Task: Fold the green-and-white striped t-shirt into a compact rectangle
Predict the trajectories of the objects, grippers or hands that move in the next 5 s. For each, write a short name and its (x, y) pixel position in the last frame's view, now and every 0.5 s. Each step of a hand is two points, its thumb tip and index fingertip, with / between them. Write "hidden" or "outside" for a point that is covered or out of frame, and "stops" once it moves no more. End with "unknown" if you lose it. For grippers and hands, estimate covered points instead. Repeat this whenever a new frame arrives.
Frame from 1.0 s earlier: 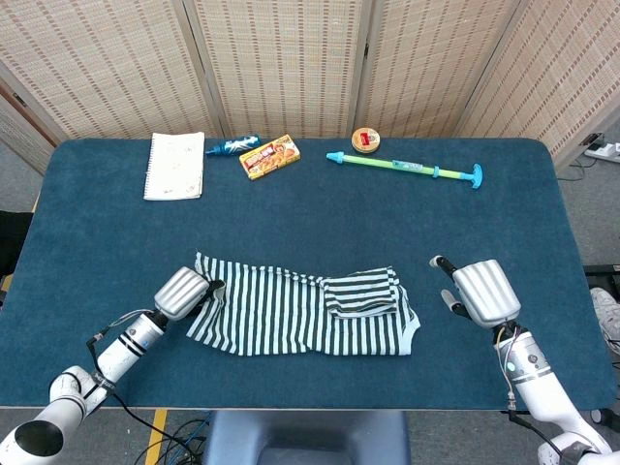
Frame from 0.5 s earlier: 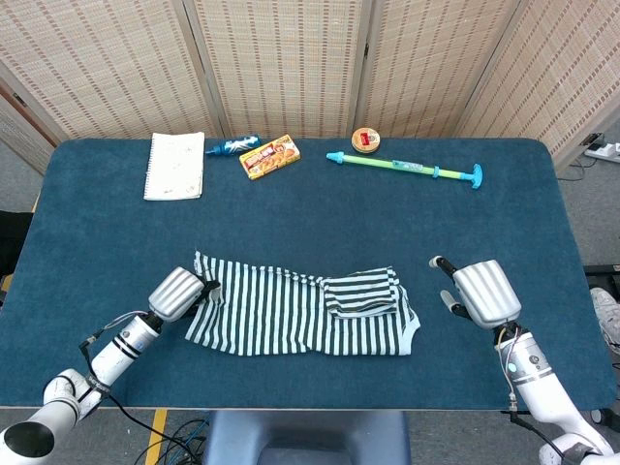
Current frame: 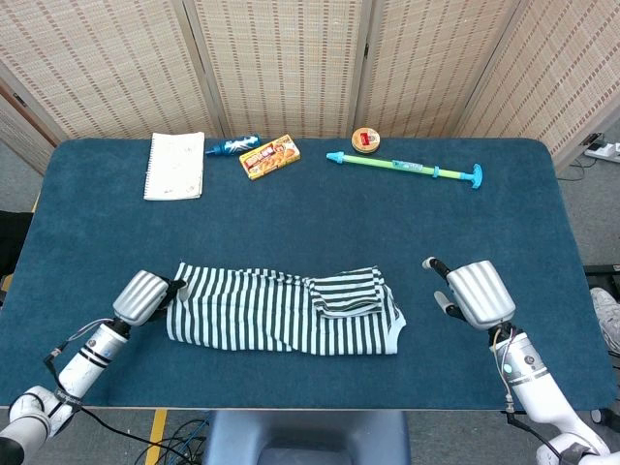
green-and-white striped t-shirt: (286, 311) (242, 310) (219, 310) (248, 309) (263, 309) (267, 308) stops
left robot hand: (179, 297)/(185, 288) (136, 295)/(141, 285) (121, 295)/(127, 284) (201, 294)/(205, 285) (253, 295)/(259, 286) (286, 301)/(292, 292) (306, 304)/(312, 294) (313, 300)/(320, 290) (316, 312)/(336, 259) (286, 312)/(313, 257) (286, 328)/(314, 278)
right robot hand: (436, 294)/(423, 264) (433, 294)/(420, 265) (437, 294)/(424, 264) (451, 292)/(441, 262) (462, 291)/(452, 260) (471, 290)/(461, 260) (476, 291)/(466, 260) stops

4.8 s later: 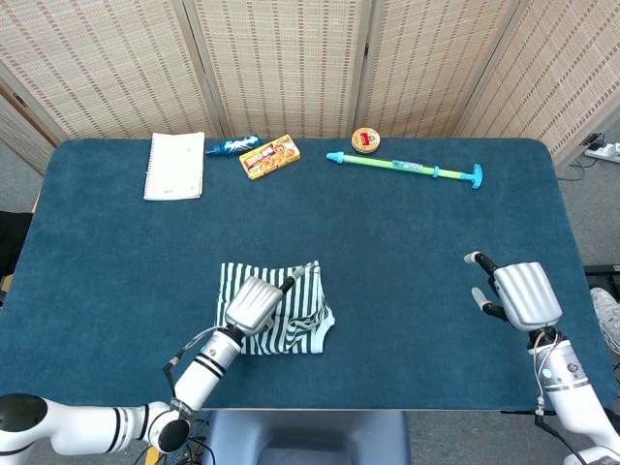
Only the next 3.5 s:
left robot hand: (275, 321)/(302, 269) (303, 339)/(331, 290) (296, 336)/(323, 283) (257, 318)/(279, 260) (186, 306)/(194, 251) (127, 317)/(123, 258) (98, 338)/(85, 276) (96, 351)/(79, 288)
right robot hand: (474, 289)/(465, 259) (480, 289)/(471, 259) (484, 288)/(476, 257) (488, 287)/(481, 256) (502, 286)/(494, 256) (518, 297)/(511, 258) (526, 314)/(523, 264) (525, 323)/(522, 272)

